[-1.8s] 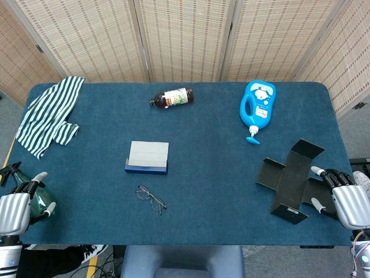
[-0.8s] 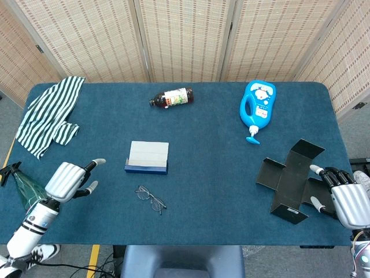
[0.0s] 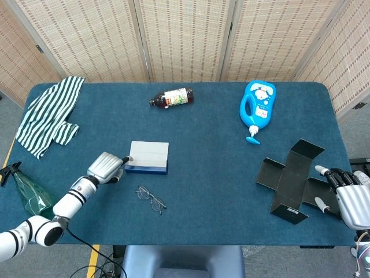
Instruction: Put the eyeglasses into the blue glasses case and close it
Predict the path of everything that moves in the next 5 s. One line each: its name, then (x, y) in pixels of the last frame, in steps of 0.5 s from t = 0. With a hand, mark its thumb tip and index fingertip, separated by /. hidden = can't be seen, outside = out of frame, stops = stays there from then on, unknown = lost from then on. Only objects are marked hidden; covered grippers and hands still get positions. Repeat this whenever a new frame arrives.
blue glasses case: (147, 158) (138, 160) (118, 163) (118, 163) (117, 163) (101, 155) (101, 155) (108, 164) (117, 171) (124, 172) (123, 173)
left robot hand: (123, 170)/(132, 158) (112, 170)/(119, 158) (98, 179)/(103, 170) (123, 182)/(131, 171) (129, 181)/(137, 174) (116, 164)/(121, 156) (91, 170)/(97, 157) (107, 178)/(114, 167) (121, 178)/(128, 166) (125, 168)/(132, 153) (120, 165)/(127, 148)
right robot hand: (316, 198)/(316, 167) (316, 197)/(316, 166) (314, 197)/(313, 166) (317, 199)/(317, 167) (320, 199)/(320, 168) (320, 199)/(321, 168) (317, 199)/(318, 168) (320, 200)/(320, 169) (322, 201)/(323, 169) stops

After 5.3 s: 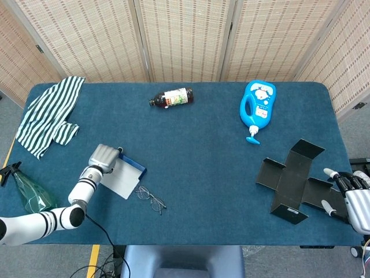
blue glasses case: (121, 174) (119, 181) (119, 181) (121, 174) (121, 171) (121, 171) (121, 171) (121, 171) (121, 171) (121, 171) (114, 167)
wire-framed eyeglasses: (150, 200) (152, 200) (152, 200) (152, 200) (152, 200) (152, 200) (152, 200) (152, 200) (152, 200) (149, 200) (133, 189)
left robot hand: (114, 166)/(121, 149) (108, 173)/(114, 154) (117, 173)/(126, 149) (121, 162)/(126, 139) (127, 168)/(132, 147) (137, 192)/(146, 174) (145, 201)/(156, 186) (150, 202)/(161, 189) (152, 200)/(160, 189) (149, 199)/(156, 189) (135, 190)/(140, 180)

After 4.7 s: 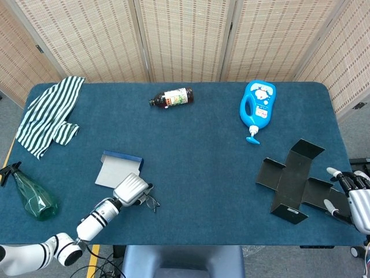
blue glasses case: (120, 171) (111, 165) stops
wire-framed eyeglasses: (145, 197) (124, 184) (121, 182) (110, 171) (105, 164) (113, 163) (112, 163) (112, 163) (113, 163) (114, 161) (115, 159)
left robot hand: (146, 196)/(151, 186) (128, 186)/(132, 175) (126, 185)/(131, 174) (113, 174)/(119, 163) (106, 167)/(112, 156) (109, 166)/(120, 148) (97, 168)/(104, 150) (86, 174)/(92, 155) (87, 177)/(92, 159) (94, 176)/(99, 158) (97, 179)/(103, 159)

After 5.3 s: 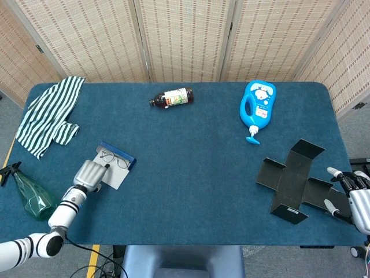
blue glasses case: (111, 165) (112, 162) (112, 162) (112, 162) (112, 162) (112, 162) (112, 162) (112, 162) (113, 160) (115, 155) (116, 148)
wire-framed eyeglasses: (115, 159) (116, 157) (116, 157) (117, 156) (117, 156) (117, 155) (117, 155) (117, 155) (117, 153) (118, 149) (117, 144)
left robot hand: (101, 185)/(109, 165) (105, 179)/(112, 159) (105, 179)/(112, 159) (106, 176)/(114, 156) (106, 176)/(114, 156) (107, 182)/(116, 161) (110, 185)/(118, 163) (112, 183)/(120, 162) (114, 182)/(120, 160) (117, 175)/(121, 154) (118, 165)/(118, 145)

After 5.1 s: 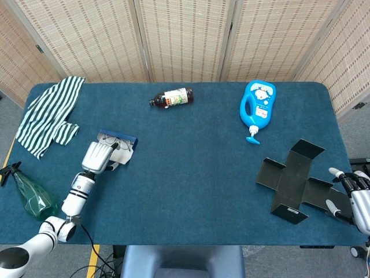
blue glasses case: (116, 147) (116, 145) (116, 145) (114, 152) (109, 163) (105, 167) (103, 161) stops
wire-framed eyeglasses: (117, 142) (117, 142) (117, 142) (115, 149) (110, 160) (107, 166) (105, 163) hidden hidden hidden hidden
left robot hand: (118, 163)/(118, 144) (117, 157)/(116, 141) (115, 157)/(114, 144) (111, 166)/(112, 153) (104, 176)/(107, 163) (101, 177)/(106, 164) (102, 166)/(107, 152) (103, 160)/(109, 143) (101, 161)/(111, 136) (97, 167)/(106, 144) (100, 166)/(107, 148)

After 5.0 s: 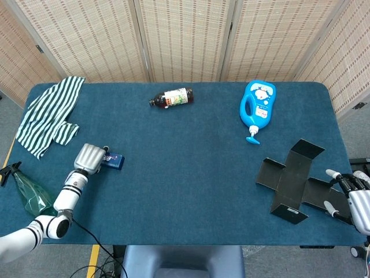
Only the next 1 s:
left robot hand: (100, 166)/(107, 148) (100, 169)/(107, 139) (78, 174)/(71, 140)
right robot hand: (325, 202)/(327, 171) (324, 200)/(325, 169) (319, 197)/(318, 167)

